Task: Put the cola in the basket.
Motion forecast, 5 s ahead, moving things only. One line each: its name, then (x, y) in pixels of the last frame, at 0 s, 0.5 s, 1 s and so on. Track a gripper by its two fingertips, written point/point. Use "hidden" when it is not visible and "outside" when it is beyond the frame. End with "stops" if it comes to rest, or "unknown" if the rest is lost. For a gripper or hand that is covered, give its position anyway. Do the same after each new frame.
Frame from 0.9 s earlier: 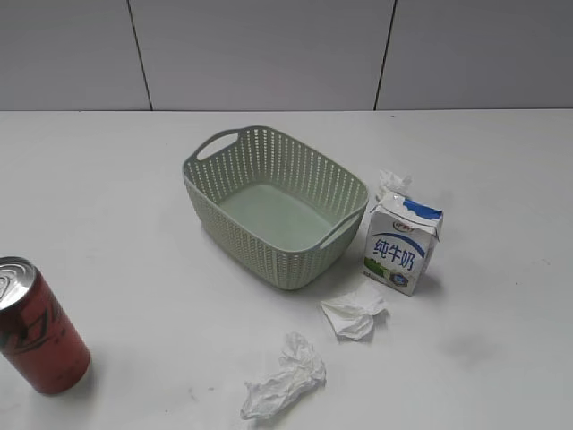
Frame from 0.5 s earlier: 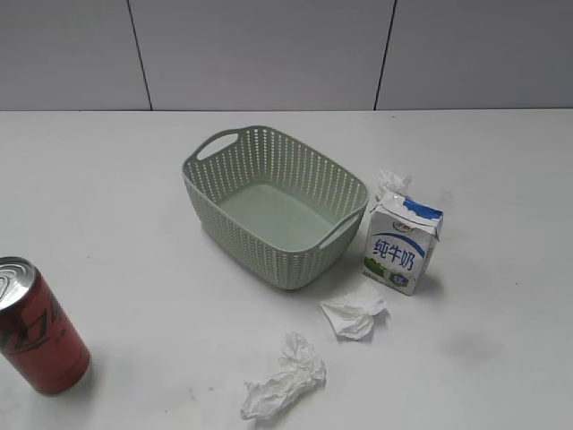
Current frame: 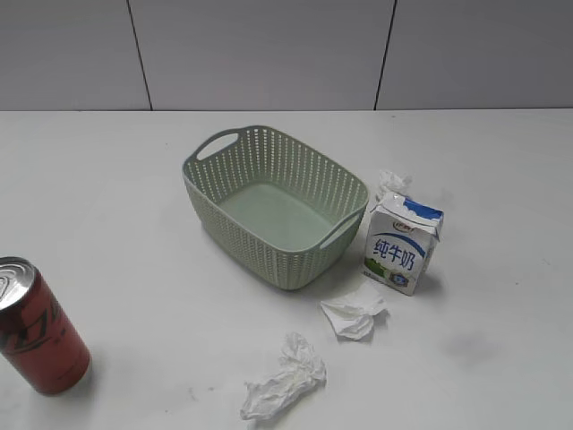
red cola can: (37, 325) (37, 325) (37, 325) (37, 325) (37, 325) (40, 281) (112, 95) (235, 152) (264, 178) (267, 183) (268, 184)
robot's left gripper: outside outside outside outside/(13, 321) outside/(20, 342) outside/(19, 298) (56, 32)/(105, 52) (223, 100)/(259, 121) (238, 157)/(270, 178) (244, 113)/(286, 135) outside/(156, 8)

